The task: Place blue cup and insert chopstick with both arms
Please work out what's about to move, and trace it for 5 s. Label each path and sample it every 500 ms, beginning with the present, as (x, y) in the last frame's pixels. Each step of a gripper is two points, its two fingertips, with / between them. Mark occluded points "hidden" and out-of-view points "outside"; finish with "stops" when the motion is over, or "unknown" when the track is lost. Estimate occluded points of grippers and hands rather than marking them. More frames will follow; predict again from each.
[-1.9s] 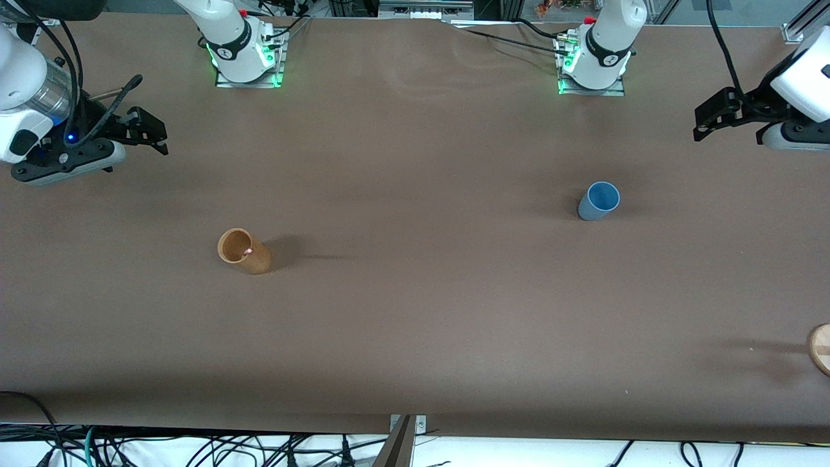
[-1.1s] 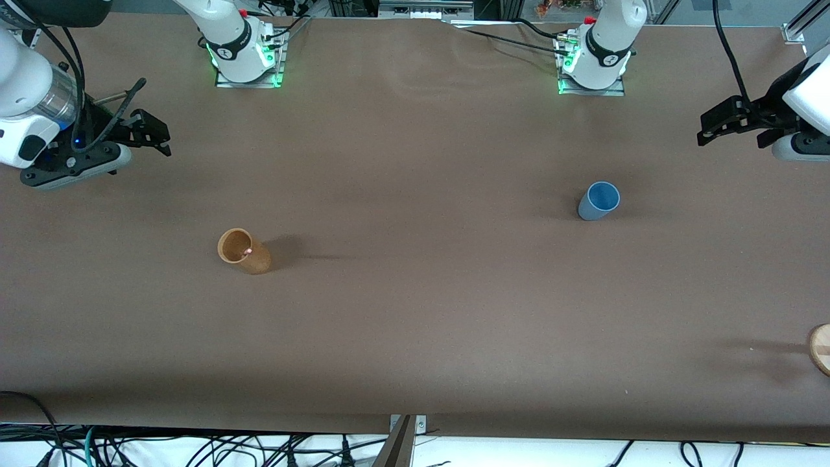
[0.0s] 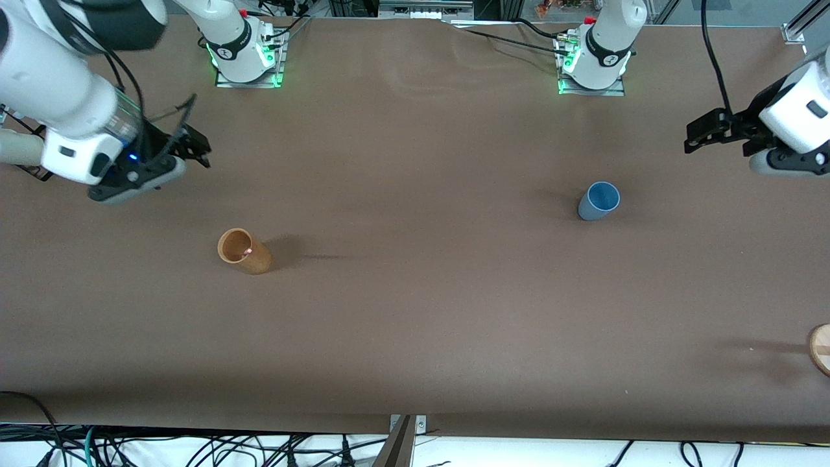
pink chopstick: (248, 252) (248, 252) hidden hidden hidden hidden hidden (249, 243) (273, 226) (296, 208) (315, 195)
robot's left gripper: (688, 147)/(742, 150) (642, 189)/(688, 192) (605, 195)/(645, 198) (586, 195)/(624, 197) (578, 201)/(614, 201) (566, 201)/(601, 201) (564, 200)/(596, 200) (575, 202)/(582, 202) (578, 211)/(580, 211) (491, 230)/(493, 229) (437, 237)/(438, 236)
robot's right gripper: (158, 184)/(204, 164) (214, 233)/(251, 210) (228, 257)/(259, 230) (233, 266)/(260, 241) (242, 262)/(257, 248) (246, 258)/(255, 250) (247, 257)/(250, 254) (240, 237)/(243, 234) (247, 213)/(250, 210) (299, 199)/(302, 196) (319, 198)/(322, 195)

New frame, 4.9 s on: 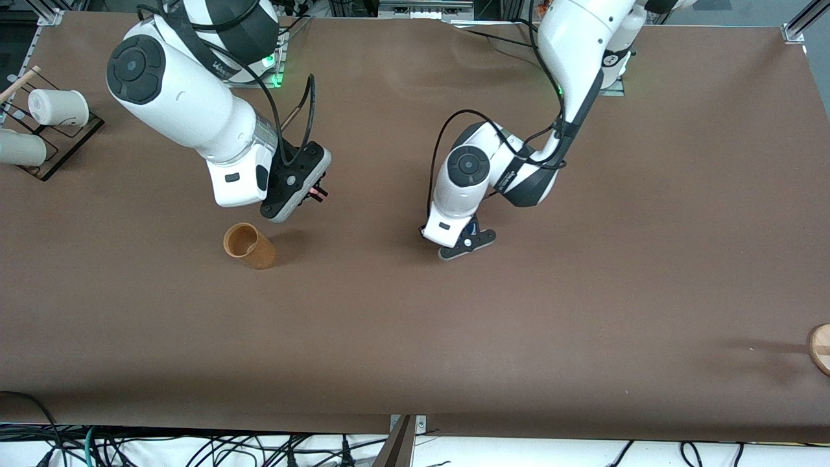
pink chopstick: (315, 195) (318, 194) (329, 188) (364, 180) (411, 181) (437, 192) (444, 202) (447, 215) (454, 231) (458, 240) (458, 240)
robot's left gripper: (441, 236)/(442, 235) (434, 239)/(439, 236) (422, 242)/(449, 228) (460, 235)/(499, 222) (599, 216)/(648, 215) (695, 200)/(745, 199) (706, 174)/(757, 175) (698, 160)/(749, 163) (693, 158)/(743, 161) (690, 161)/(739, 164) (689, 163)/(738, 167)
robot's right gripper: (319, 198)/(322, 195) (322, 197)/(324, 193) (328, 193)/(331, 190) (369, 179)/(372, 176) (413, 188)/(417, 186) (441, 194)/(444, 191) (448, 210)/(451, 208) (447, 218)/(450, 216) (443, 225)/(458, 214) (412, 222)/(448, 201) (308, 212)/(353, 201)

